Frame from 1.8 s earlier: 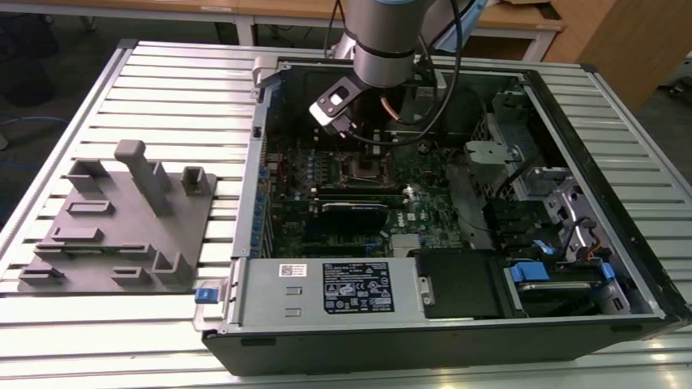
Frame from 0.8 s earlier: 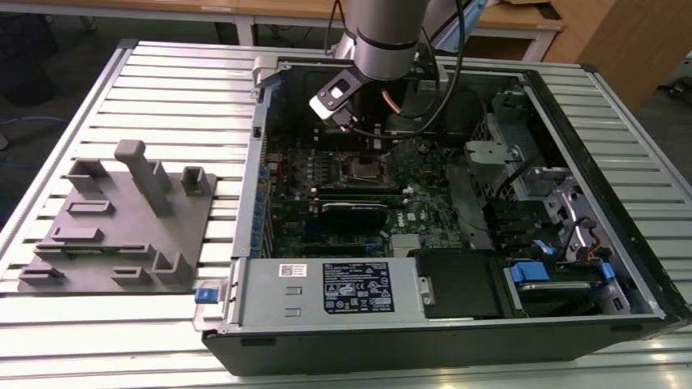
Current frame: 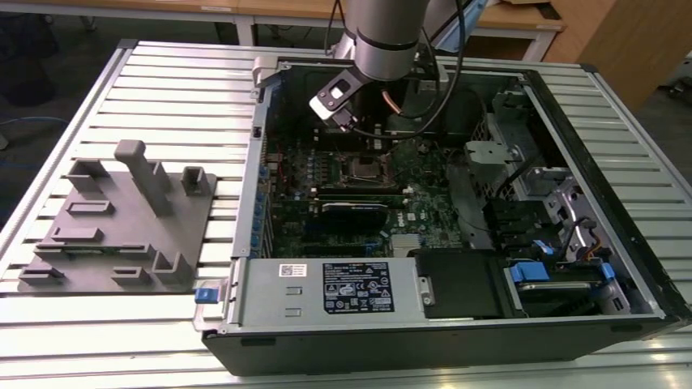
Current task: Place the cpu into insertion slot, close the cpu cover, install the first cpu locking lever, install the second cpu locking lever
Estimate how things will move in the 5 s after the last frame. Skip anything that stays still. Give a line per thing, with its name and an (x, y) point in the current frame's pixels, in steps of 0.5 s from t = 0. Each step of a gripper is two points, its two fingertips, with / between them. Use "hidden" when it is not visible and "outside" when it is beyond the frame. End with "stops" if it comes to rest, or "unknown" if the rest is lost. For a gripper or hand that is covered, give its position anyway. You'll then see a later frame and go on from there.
gripper: (366, 166)/(366, 166) (367, 166)/(367, 166) (367, 166)/(367, 166) (367, 166)/(367, 166) (367, 165)/(367, 165) (367, 164)/(367, 164) (367, 163)/(367, 163) (368, 161)/(368, 161) (368, 158)/(368, 158) (369, 155)/(369, 155) (369, 152)/(369, 152)

